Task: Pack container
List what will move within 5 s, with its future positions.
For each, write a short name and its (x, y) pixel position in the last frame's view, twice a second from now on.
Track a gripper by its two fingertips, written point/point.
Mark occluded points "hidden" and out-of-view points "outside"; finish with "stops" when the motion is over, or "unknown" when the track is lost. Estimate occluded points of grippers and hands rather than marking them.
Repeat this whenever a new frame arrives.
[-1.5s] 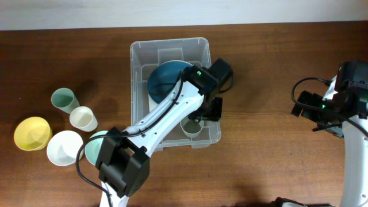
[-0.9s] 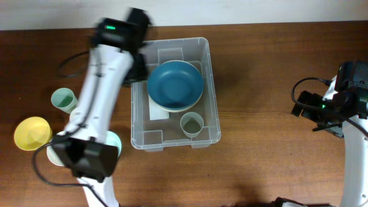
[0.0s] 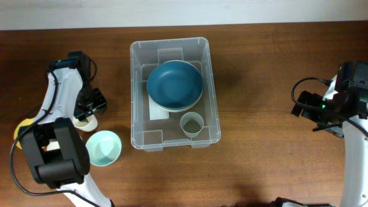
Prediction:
cream cup: (84, 120) (92, 109) (100, 99) (159, 104) (190, 114) (192, 121) stops
robot's left gripper: (89, 121)/(101, 115) (95, 123)/(96, 123) (101, 99)/(101, 99) (179, 102)/(180, 102) (201, 109)/(202, 109) (203, 119)/(204, 119) (170, 100)/(189, 101) (56, 81)/(81, 65) (68, 100)/(90, 87) (69, 98)/(88, 87) (80, 99)/(84, 97)

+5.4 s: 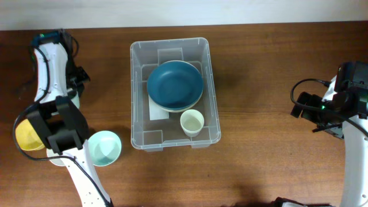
green cup: (66, 98) (104, 79) hidden hidden hidden (192, 118) stops
mint green bowl: (103, 148) (103, 148) (103, 148) (103, 148) (103, 148) (103, 148) (103, 148) (103, 148) (102, 150) (100, 153) (97, 156)
robot's left gripper: (80, 96)/(80, 95) (125, 61)/(126, 61) (126, 124)/(127, 124) (168, 104)/(169, 104) (198, 113)/(199, 113) (199, 116)/(203, 116) (182, 109)/(195, 110) (81, 103)/(103, 91) (103, 143)/(122, 132) (104, 151)/(120, 141) (112, 151)/(113, 150)

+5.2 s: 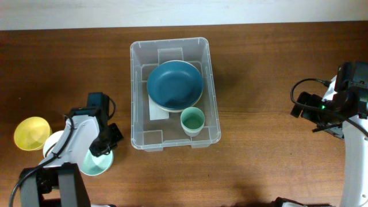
mint green bowl: (95, 158) (110, 108) (153, 109) (152, 120) (158, 126) stops
white bowl: (61, 148) (61, 148) (61, 148) (61, 148) (61, 148) (61, 148) (61, 148) (64, 149) (72, 151) (120, 97) (152, 110)
robot's left gripper: (112, 150)/(112, 150) (126, 99)/(126, 99) (171, 106)/(171, 106) (169, 121)/(169, 121) (164, 119)/(170, 119) (71, 106)/(88, 92) (72, 144)/(87, 128) (78, 148)/(89, 137) (87, 141)/(87, 141) (138, 88)/(138, 88) (171, 109)/(171, 109)

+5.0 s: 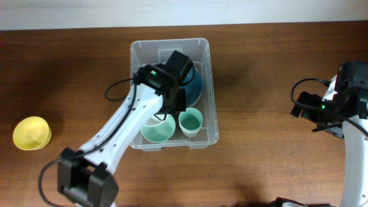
white bowl: (152, 110) (156, 121) (158, 126) stops
yellow bowl: (32, 133) (32, 133) (32, 133) (32, 134) (32, 135) (36, 134) (64, 117) (111, 101) (142, 110) (150, 116) (157, 126)
robot's left gripper: (171, 109)/(171, 109) (167, 116)/(178, 115) (116, 101)/(137, 92) (36, 120)/(55, 98) (40, 141)/(55, 122) (53, 135)/(55, 133) (72, 99)/(72, 99) (139, 94)/(139, 94) (161, 110)/(161, 110) (167, 116)/(167, 116) (160, 114)/(173, 114)

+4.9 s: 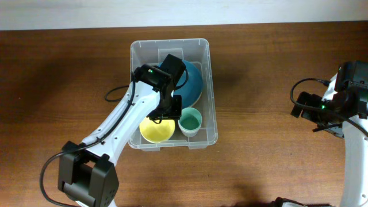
robot's left gripper: (162, 118)/(175, 117) (118, 78)/(140, 74) (73, 77)/(104, 69) (73, 91)/(107, 89) (82, 133)/(116, 131) stops
robot's right gripper: (294, 111)/(325, 125) (259, 74)/(291, 78) (258, 66)/(290, 69) (276, 94)/(312, 101) (270, 130)/(303, 135) (268, 134)/(300, 138) (263, 130)/(294, 130) (265, 122)/(298, 121) (262, 126)/(293, 125) stops

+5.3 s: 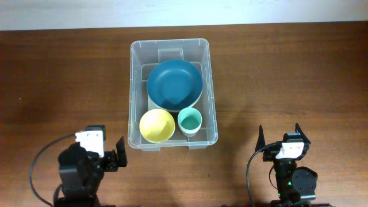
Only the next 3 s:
robot's left gripper: (91, 140)/(123, 139) (93, 125)/(125, 126) (103, 124)/(135, 132) (105, 127)/(136, 135) stops

